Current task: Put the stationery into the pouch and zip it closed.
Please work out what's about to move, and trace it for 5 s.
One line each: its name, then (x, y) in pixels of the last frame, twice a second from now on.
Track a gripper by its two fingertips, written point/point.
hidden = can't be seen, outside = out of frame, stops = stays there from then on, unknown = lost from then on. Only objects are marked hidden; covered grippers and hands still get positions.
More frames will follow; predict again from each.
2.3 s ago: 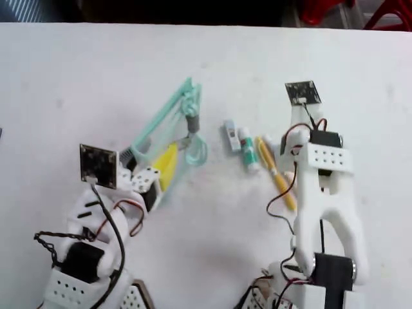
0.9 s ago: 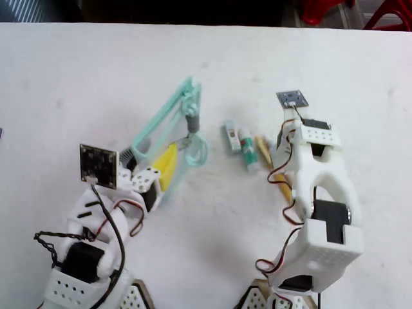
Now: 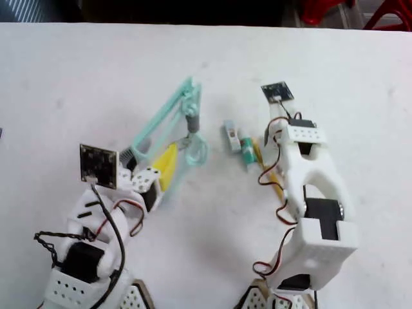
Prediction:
translucent teal zipper pouch: (169, 142) (169, 142) (169, 142) (169, 142) (169, 142) (169, 142) (173, 142) (176, 143) stops
white and lavender pen: (283, 169) (283, 169) (285, 169) (286, 169) (279, 136) (272, 104) (207, 92) (163, 103) (178, 120) hidden hidden
left gripper: (150, 138)/(176, 143) (150, 138)/(176, 143) (150, 138)/(176, 143) (150, 138)/(176, 143) (150, 138)/(176, 143) (150, 138)/(176, 143) (155, 140)/(183, 146) (158, 142)/(187, 148) stops
right gripper: (270, 158)/(291, 151) (271, 154)/(288, 148) (274, 153)/(284, 149) (276, 152)/(285, 149) (266, 116)/(278, 114) (257, 81)/(270, 78) (184, 65)/(200, 59) (138, 81)/(153, 73) (163, 95)/(182, 85) (200, 87)/(233, 71) (249, 104)/(287, 93)

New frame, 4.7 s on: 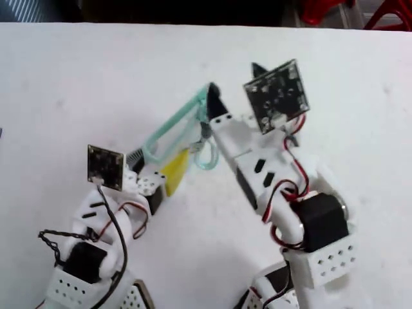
right gripper: (212, 82)/(253, 62) (274, 119)/(309, 114) (267, 143)/(297, 136) (261, 154)/(287, 146) (260, 156)/(283, 148) (273, 156)/(286, 154) (273, 156)/(285, 154) (273, 156)/(285, 154) (271, 156)/(286, 153) (269, 159)/(285, 154) (270, 160)/(283, 155)

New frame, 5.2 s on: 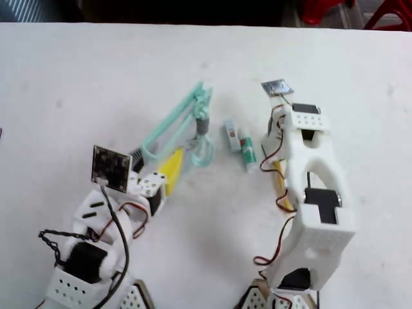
translucent teal zipper pouch: (175, 143) (177, 143) (177, 143) (177, 143) (178, 143) (178, 143) (178, 143) (171, 142) (167, 140) stops
yellow pen: (279, 172) (248, 113) (197, 90) (171, 91) (178, 116) hidden hidden hidden hidden hidden hidden
left gripper: (156, 142)/(182, 147) (158, 142)/(186, 150) (158, 142)/(188, 150) (158, 142)/(189, 150) (159, 143)/(189, 151) (159, 143)/(189, 151) (158, 142)/(188, 151) (151, 138)/(180, 145) (145, 138)/(176, 143) stops
right gripper: (270, 160)/(281, 156) (235, 96)/(248, 91) (182, 68)/(196, 61) (156, 70)/(169, 63) (165, 96)/(178, 89) (181, 106)/(214, 81) (245, 80)/(285, 67) (248, 132)/(279, 124) (242, 136)/(268, 130) (241, 138)/(262, 132) (246, 141)/(264, 136)

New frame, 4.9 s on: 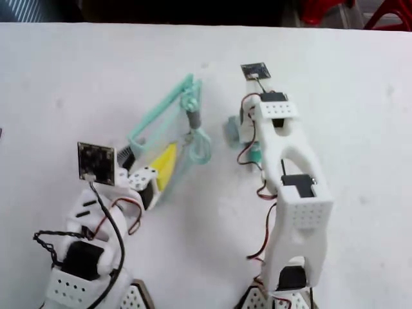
translucent teal zipper pouch: (167, 140) (167, 140) (167, 140) (167, 140) (167, 140) (167, 140) (174, 142) (182, 145) (182, 145) (181, 145) (176, 143)
green and white glue stick: (255, 152) (257, 152) (260, 146) (267, 132) (265, 120) (258, 107) (214, 95) (151, 84) (168, 98) (173, 110) (173, 117)
left gripper: (145, 138)/(176, 143) (145, 138)/(176, 143) (145, 138)/(176, 143) (145, 138)/(176, 143) (145, 138)/(176, 143) (145, 138)/(176, 143) (153, 142)/(185, 149) (161, 145)/(191, 154) (161, 145)/(192, 155) (159, 143)/(189, 154) (156, 141)/(185, 151)
right gripper: (245, 141)/(265, 136) (249, 142)/(263, 138) (253, 135)/(267, 132) (261, 118)/(276, 116) (256, 103)/(274, 101) (243, 91)/(268, 86) (196, 79)/(228, 67) (129, 70)/(155, 56) (151, 85)/(174, 74) (157, 100)/(180, 88) (156, 107)/(179, 96)

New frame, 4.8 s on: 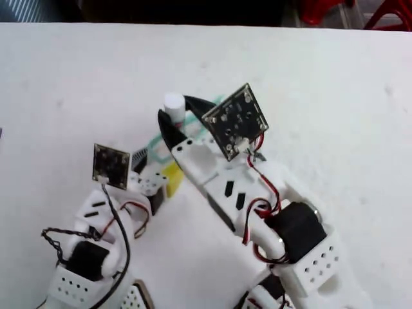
translucent teal zipper pouch: (180, 145) (170, 140) (170, 140) (168, 139) (160, 139) (158, 138) (158, 138) (159, 138) (164, 138) (183, 143) (186, 144)
green and white glue stick: (177, 118) (167, 115) hidden hidden hidden hidden hidden hidden hidden hidden hidden
light blue eraser: hidden (236, 133) (236, 133) (236, 133) (236, 133) (236, 133) (236, 133) (236, 133) (237, 133) (245, 127) (247, 113)
left gripper: (159, 143)/(187, 153) (153, 139)/(180, 147) (153, 140)/(179, 148) (148, 140)/(173, 145) (138, 141)/(161, 142) (135, 140)/(158, 140) (135, 140)/(158, 140) (135, 140)/(159, 140) (141, 141)/(165, 142) (169, 147)/(185, 153) (172, 149)/(188, 154)
right gripper: (160, 109)/(184, 96) (151, 105)/(173, 95) (163, 106)/(195, 87) (224, 96)/(258, 85) (239, 124)/(270, 116) (230, 131)/(255, 123) (226, 136)/(248, 127) (230, 134)/(245, 130) (231, 134)/(243, 130) (238, 126)/(252, 123) (237, 108)/(255, 104)

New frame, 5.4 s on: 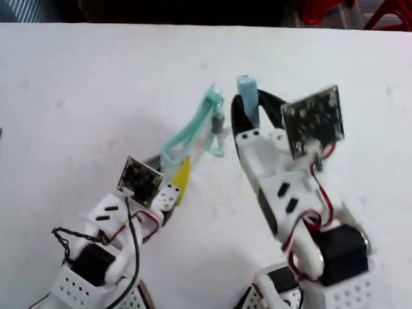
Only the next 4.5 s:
translucent teal zipper pouch: (189, 145) (183, 145) (180, 143) (179, 142) (182, 141) (180, 140) (180, 139) (187, 136) (207, 129) (221, 129)
light blue eraser: (248, 101) (178, 110) (164, 110) (169, 118) (182, 126) hidden hidden hidden hidden hidden
left gripper: (174, 150)/(190, 156) (170, 147)/(189, 156) (167, 146)/(186, 156) (165, 146)/(183, 156) (166, 145)/(187, 155) (164, 144)/(190, 155) (164, 144)/(190, 155) (160, 143)/(188, 153) (150, 140)/(183, 149) (142, 137)/(179, 144)
right gripper: (237, 94)/(257, 89) (165, 108)/(183, 97) (152, 108)/(169, 98) (156, 115)/(174, 104) (173, 117)/(200, 97) (177, 112)/(214, 89) (169, 121)/(202, 104) (179, 121)/(202, 106) (203, 119)/(216, 107) (221, 122)/(225, 112)

